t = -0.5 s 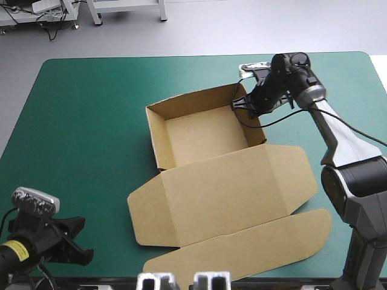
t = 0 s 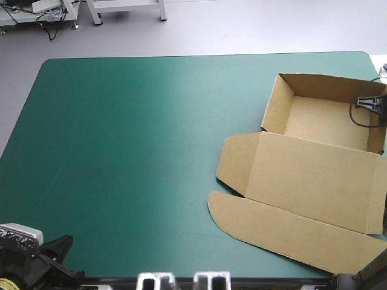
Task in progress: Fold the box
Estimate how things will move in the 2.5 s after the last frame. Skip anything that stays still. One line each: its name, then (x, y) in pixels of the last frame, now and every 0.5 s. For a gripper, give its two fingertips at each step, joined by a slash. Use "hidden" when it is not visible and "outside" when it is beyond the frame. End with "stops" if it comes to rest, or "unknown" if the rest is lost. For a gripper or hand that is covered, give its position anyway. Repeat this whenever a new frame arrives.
open brown cardboard box: (312, 170) (314, 175) (315, 178) stops
left gripper: (72, 237)/(83, 275) (68, 236)/(81, 275) (65, 236)/(80, 274) (70, 238)/(84, 277) (76, 241)/(88, 281) (76, 240)/(88, 282)
right gripper: (379, 121)/(384, 122) outside outside outside (331, 201)/(372, 212) (327, 210)/(370, 214)

